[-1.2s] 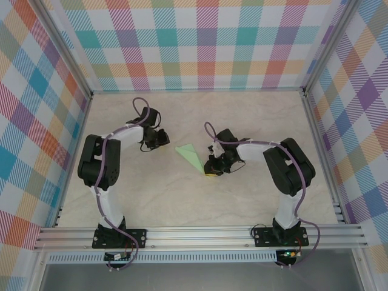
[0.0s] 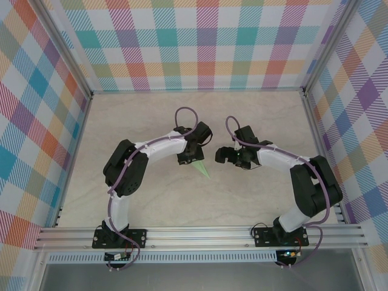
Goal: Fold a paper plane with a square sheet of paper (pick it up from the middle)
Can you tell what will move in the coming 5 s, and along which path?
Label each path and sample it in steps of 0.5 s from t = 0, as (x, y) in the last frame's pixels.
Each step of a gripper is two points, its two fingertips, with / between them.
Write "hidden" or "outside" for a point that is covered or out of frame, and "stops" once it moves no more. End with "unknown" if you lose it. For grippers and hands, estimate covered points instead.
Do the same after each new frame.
green paper plane: (195, 160) (193, 158) (194, 154) (219, 152) (215, 161) (214, 162) (213, 163) (213, 163) (214, 162) stops
robot's left gripper: (185, 160)/(197, 158) (185, 163)/(186, 162) (190, 148)/(190, 147) (211, 149)/(211, 149) (207, 160)/(207, 160) (205, 163)/(205, 163) (205, 163)/(205, 163) (206, 162)/(206, 162) (200, 161)/(204, 160) (170, 161)/(182, 156) (159, 164)/(176, 156)
robot's right gripper: (218, 159)/(236, 163) (219, 159)/(236, 162) (223, 153)/(240, 157) (226, 150)/(239, 155) (219, 161)/(227, 164) (211, 163)/(219, 165) (209, 169)/(218, 170) (210, 174)/(218, 174) (217, 172)/(218, 172) stops

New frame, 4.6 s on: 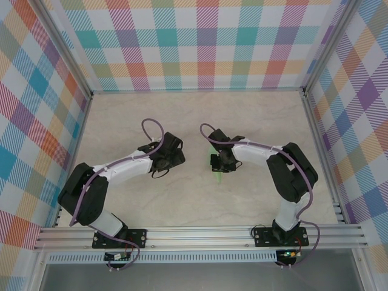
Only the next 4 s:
green paper plane: (215, 162) (215, 160) (207, 144) (203, 138) stops
robot's left gripper: (165, 163)/(179, 157) (159, 164)/(176, 156) (151, 165)/(170, 155) (148, 168)/(168, 158) (145, 167)/(164, 157) (119, 154)/(139, 142) (106, 159)/(127, 150) (116, 150)/(136, 146) (121, 147)/(141, 144)
robot's right gripper: (216, 170)/(219, 170) (217, 169)/(218, 169) (209, 153)/(210, 153) (203, 148)/(205, 148) (199, 144)/(207, 143) (218, 117)/(241, 118) (270, 147)/(292, 155) (263, 145)/(284, 149) (261, 139)/(282, 141)

